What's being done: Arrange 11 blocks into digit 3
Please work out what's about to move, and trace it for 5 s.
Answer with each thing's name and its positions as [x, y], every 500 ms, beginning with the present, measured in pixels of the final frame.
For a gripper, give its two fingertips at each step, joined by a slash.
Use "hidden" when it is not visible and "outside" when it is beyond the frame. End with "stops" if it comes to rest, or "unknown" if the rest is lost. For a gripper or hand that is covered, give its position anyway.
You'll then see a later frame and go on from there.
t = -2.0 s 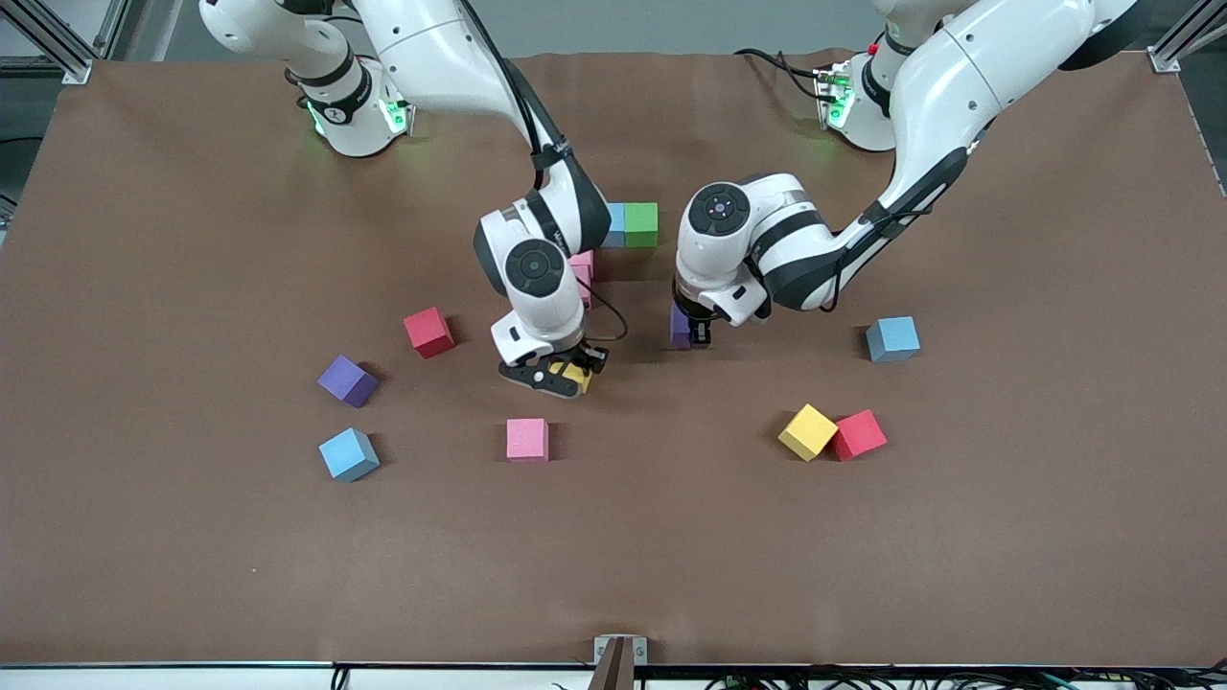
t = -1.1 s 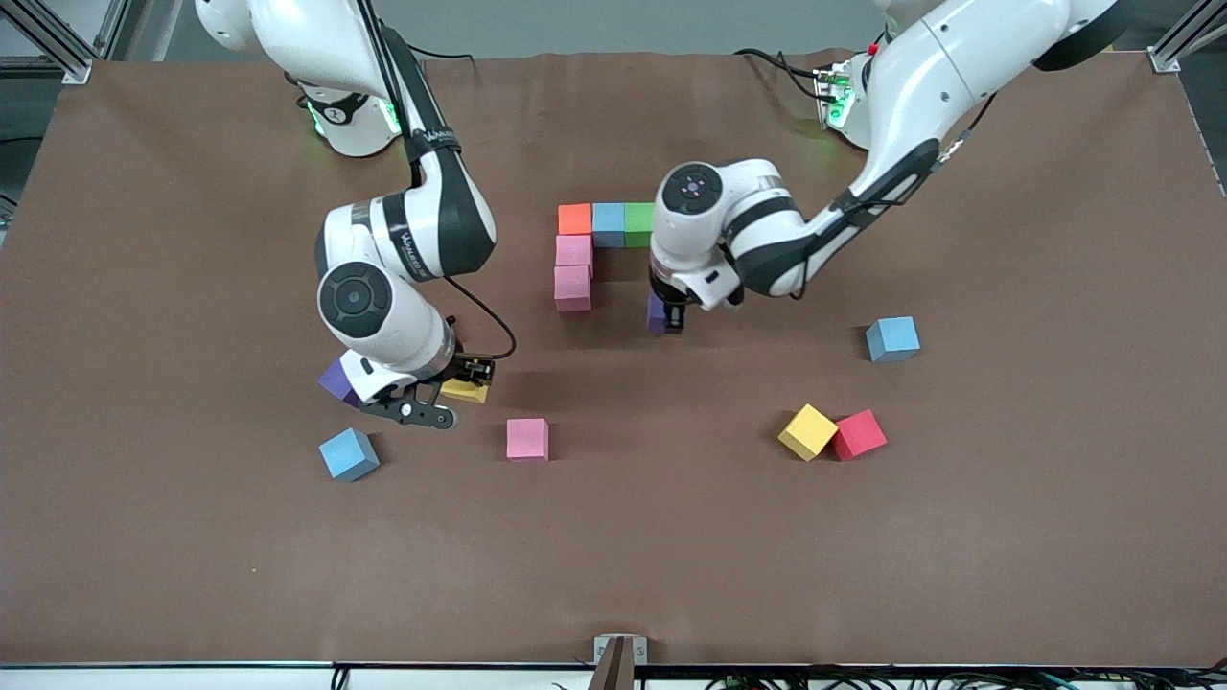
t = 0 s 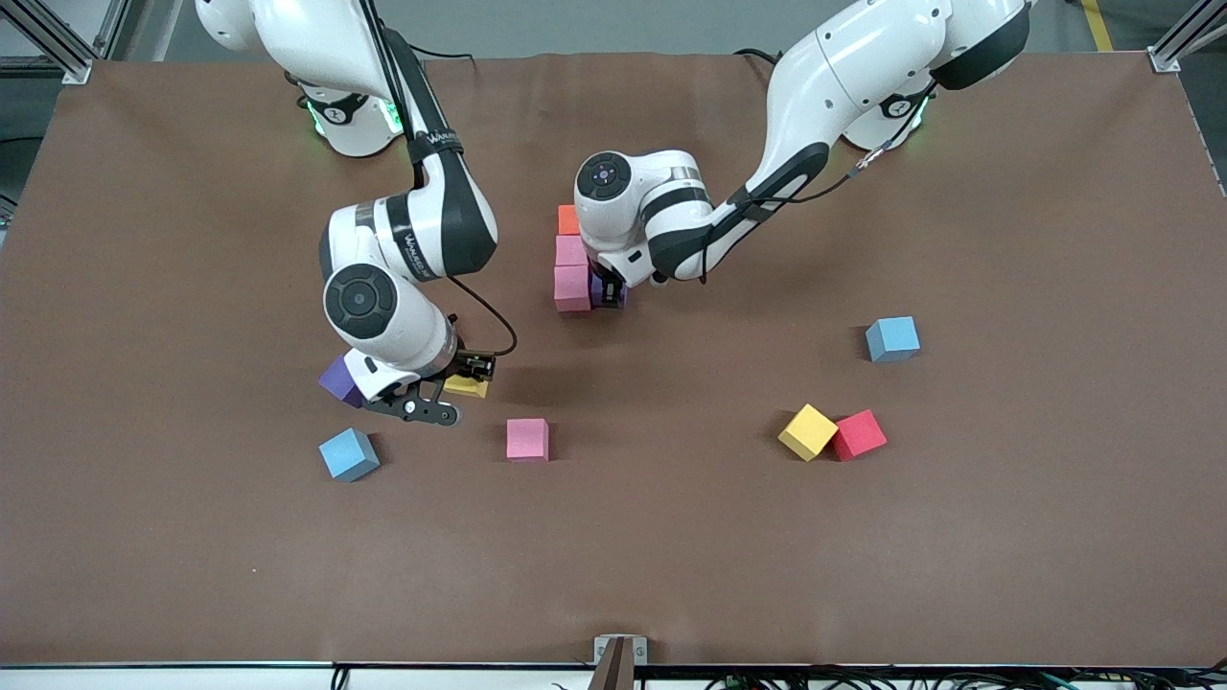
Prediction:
yellow cube: [468, 380] [468, 380] [468, 380] [472, 378] [491, 371] [557, 352] [591, 333] [607, 323] [605, 322] [602, 322] [591, 323]
robot's left gripper: [619, 295]/[621, 268] [623, 307]/[623, 279] [618, 300]/[618, 273] [625, 315]/[624, 273] [620, 297]/[621, 252] [674, 328]/[673, 278] [742, 385]/[756, 335] [784, 425]/[811, 381] [799, 445]/[828, 404] stops
robot's right gripper: [447, 369]/[481, 375] [449, 369]/[479, 375] [449, 369]/[479, 375] [449, 369]/[479, 375] [471, 365]/[502, 370] [543, 343]/[571, 343] [575, 332]/[602, 330] [588, 324]/[615, 321] [592, 319]/[619, 315] [589, 320]/[616, 316] [570, 329]/[597, 328]

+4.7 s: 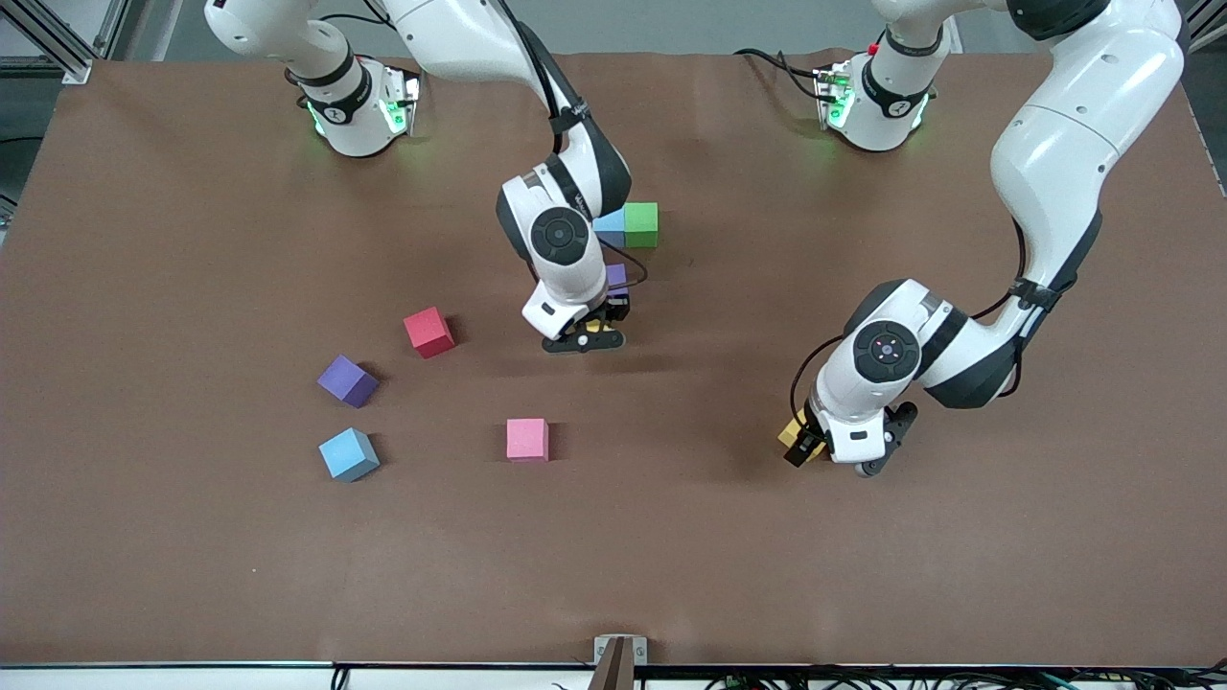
yellow cube: [600, 322] [584, 323] [571, 324] stops
yellow cube: [805, 433] [804, 434] [802, 435] [781, 415] [745, 379] [714, 341] [688, 317] [669, 301] [654, 294] [649, 295] [644, 293]
robot's left gripper: [801, 447]/[830, 406] [803, 444]/[830, 404] [806, 439]/[822, 414] [789, 426]/[794, 399] [758, 386]/[755, 358] [720, 342]/[717, 315] [697, 322]/[695, 295] [675, 305]/[676, 279] [661, 298]/[662, 272] [654, 299]/[655, 273] [650, 296]/[650, 271]
robot's right gripper: [580, 325]/[607, 322] [559, 328]/[586, 327] [553, 324]/[581, 324] [557, 325]/[585, 324] [557, 325]/[585, 324] [559, 323]/[586, 322] [559, 323]/[586, 322] [546, 320]/[593, 319] [537, 327]/[588, 327] [491, 364]/[545, 368] [486, 432]/[541, 434]

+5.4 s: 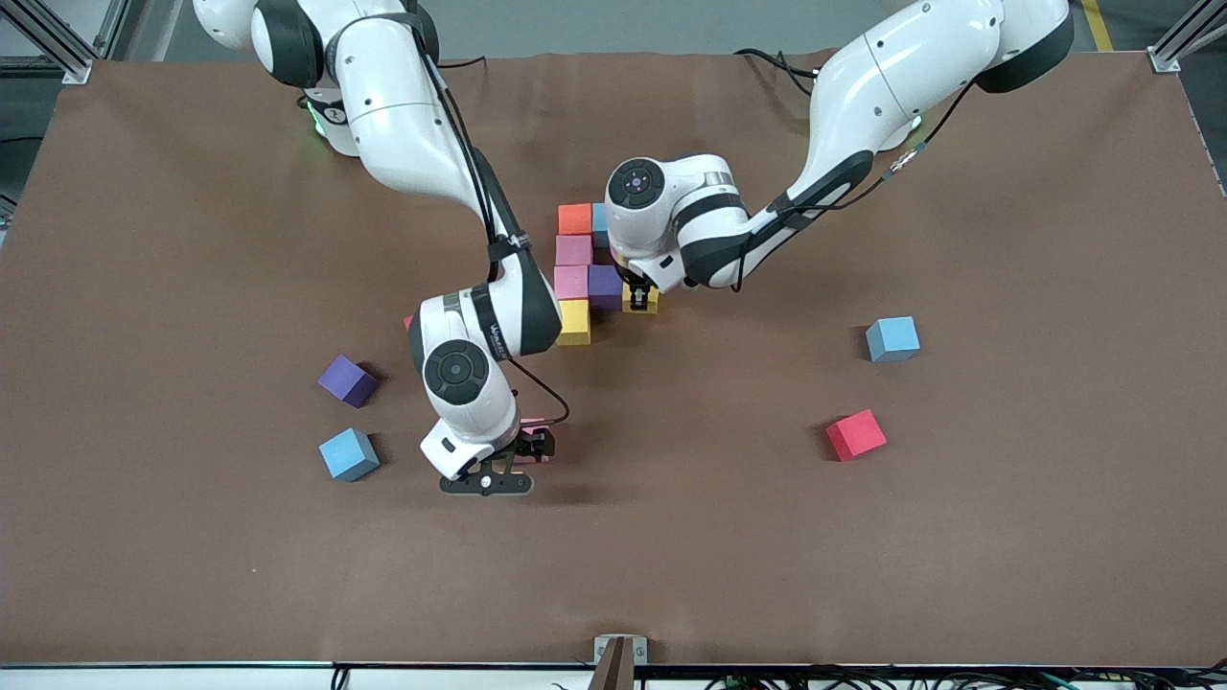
pink cube: [527, 439] [528, 445] [533, 444] [535, 430] [578, 373] [579, 362] [571, 360] stops
robot's left gripper: [645, 297]/[646, 272] [644, 306]/[645, 262] [635, 300]/[636, 254] [659, 316]/[658, 268] [725, 370]/[727, 318] [783, 421]/[803, 372] [823, 439]/[856, 398] [843, 442]/[888, 414] [843, 447]/[886, 419] [844, 441]/[887, 415] [847, 435]/[880, 417]
robot's right gripper: [483, 457]/[537, 457] [502, 448]/[554, 446] [514, 447]/[547, 446] [515, 428]/[545, 427] [561, 369]/[590, 367] [566, 366]/[595, 364] [551, 367]/[580, 367] [550, 365]/[579, 365] [554, 364]/[583, 365] stops

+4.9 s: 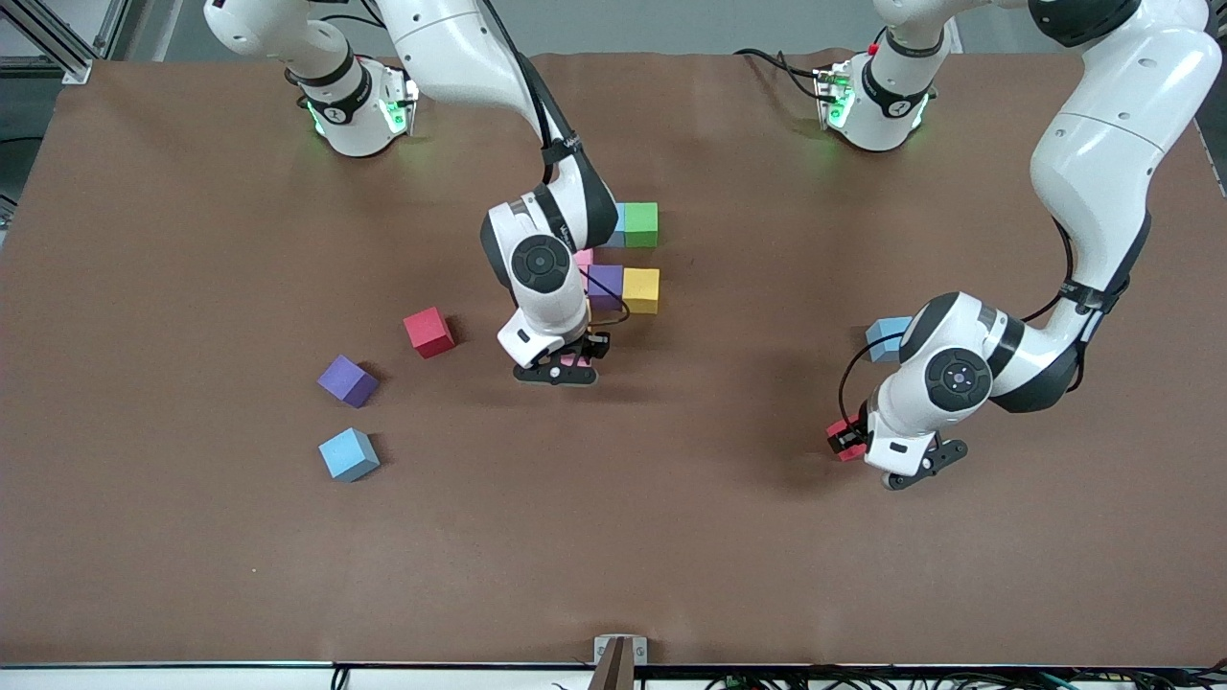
red cube: [853, 437] [848, 437] [797, 430] [746, 414] [715, 404] [715, 404] [703, 397] [672, 377] [638, 359] [622, 356] [610, 355]
robot's left gripper: [846, 436]/[882, 416] [847, 436]/[871, 416] [802, 438]/[808, 407] [748, 417]/[741, 386] [723, 409]/[716, 378] [724, 410]/[717, 379] [715, 405]/[709, 374] [674, 377]/[670, 346] [642, 369]/[638, 339] [625, 364]/[622, 334] [616, 363]/[613, 335]
robot's right gripper: [558, 358]/[586, 359] [558, 358]/[586, 359] [557, 358]/[586, 359] [558, 358]/[584, 359] [554, 358]/[586, 359] [543, 357]/[593, 358] [527, 363]/[579, 365] [436, 375]/[489, 389] [352, 348]/[394, 377] [388, 326]/[421, 361] [408, 315]/[440, 350]

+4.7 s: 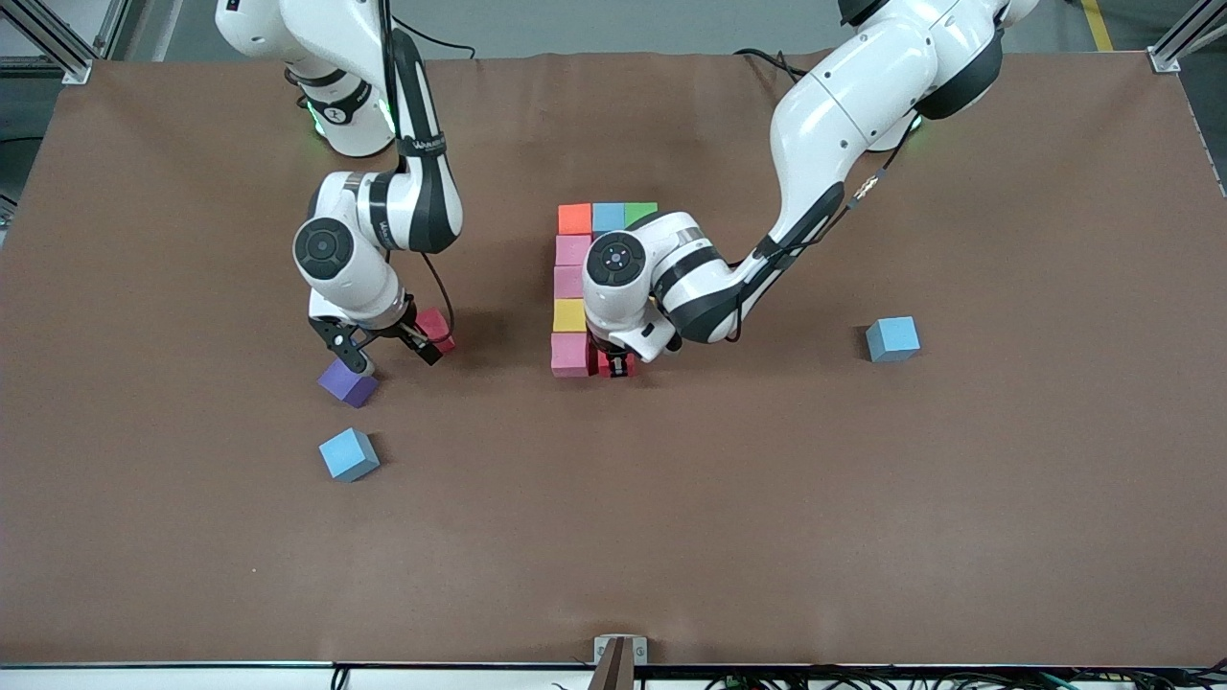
red cube: [429, 332] [429, 332] [430, 332] [429, 331] [426, 328] [455, 341] [517, 352] [593, 355] [632, 353] [647, 349] [661, 345]
robot's left gripper: [622, 363]/[618, 334] [611, 362]/[608, 333] [613, 373]/[609, 330] [618, 370]/[612, 322] [658, 367]/[658, 315] [735, 374]/[751, 322] [774, 379]/[812, 338] [836, 385]/[888, 357] [908, 364]/[971, 344] [997, 296]/[1070, 287] [1079, 242]/[1158, 232]
robot's right gripper: [399, 320]/[432, 355] [406, 312]/[437, 347] [411, 307]/[439, 344] [415, 304]/[442, 341] [415, 316]/[433, 342] [437, 329]/[452, 353] [507, 331]/[519, 361] [593, 338]/[599, 371] [638, 337]/[641, 368] [639, 341]/[640, 373] [661, 330]/[661, 362]

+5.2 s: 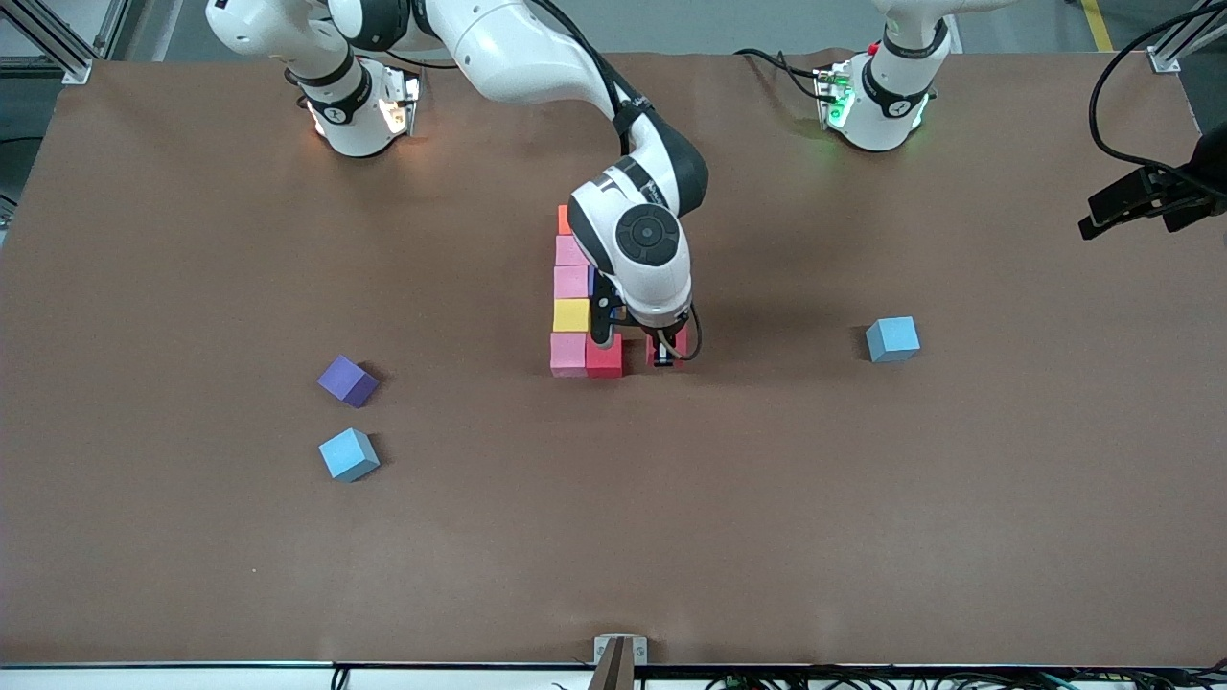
red cube: [667, 343] [655, 352] [644, 356] stops
robot's right gripper: [668, 326]/[668, 358] [658, 335]/[658, 365] [645, 339]/[646, 369] [641, 341]/[642, 371] [640, 344]/[640, 374] [641, 343]/[642, 372] [642, 342]/[642, 371] [641, 342]/[641, 371] [640, 342]/[641, 371] [633, 332]/[635, 379] [620, 308]/[627, 360]

